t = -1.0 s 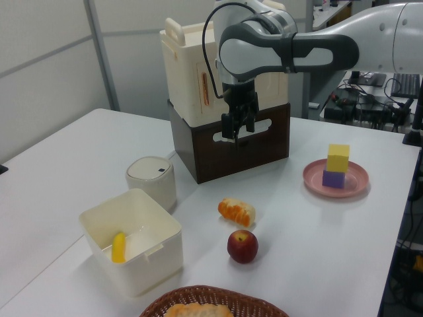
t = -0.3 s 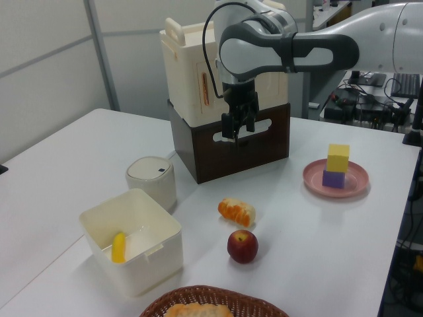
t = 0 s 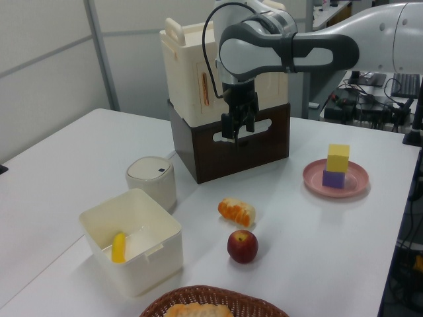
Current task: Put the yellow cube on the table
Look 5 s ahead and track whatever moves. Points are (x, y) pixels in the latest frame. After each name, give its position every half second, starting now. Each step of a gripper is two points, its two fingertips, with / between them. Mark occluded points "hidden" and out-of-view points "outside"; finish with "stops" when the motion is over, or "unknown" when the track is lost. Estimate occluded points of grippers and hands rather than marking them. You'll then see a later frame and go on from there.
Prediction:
gripper: (250, 132)/(235, 148) (250, 132)/(235, 148) (251, 132)/(236, 148) (251, 131)/(236, 148) (251, 131)/(236, 148) (253, 130)/(238, 147) (281, 121)/(268, 137) (316, 110)/(307, 124) (336, 123)/(329, 137) (342, 138)/(339, 152) (345, 146)/(343, 158)

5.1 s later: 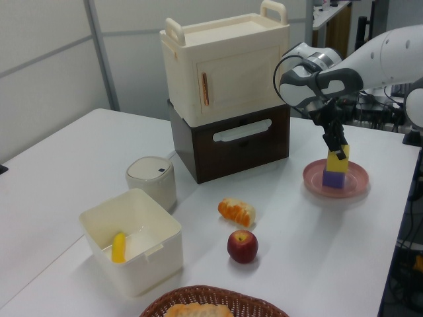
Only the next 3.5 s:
yellow cube: (338, 158) (333, 151) (307, 159) (284, 190) (280, 223) (282, 228) stops
gripper: (346, 147)/(343, 158) (341, 141)/(340, 150) (315, 148)/(313, 156) (288, 167)/(287, 176) (276, 167)/(274, 183) (266, 141)/(260, 160) (250, 135)/(234, 152) (247, 134)/(231, 151)

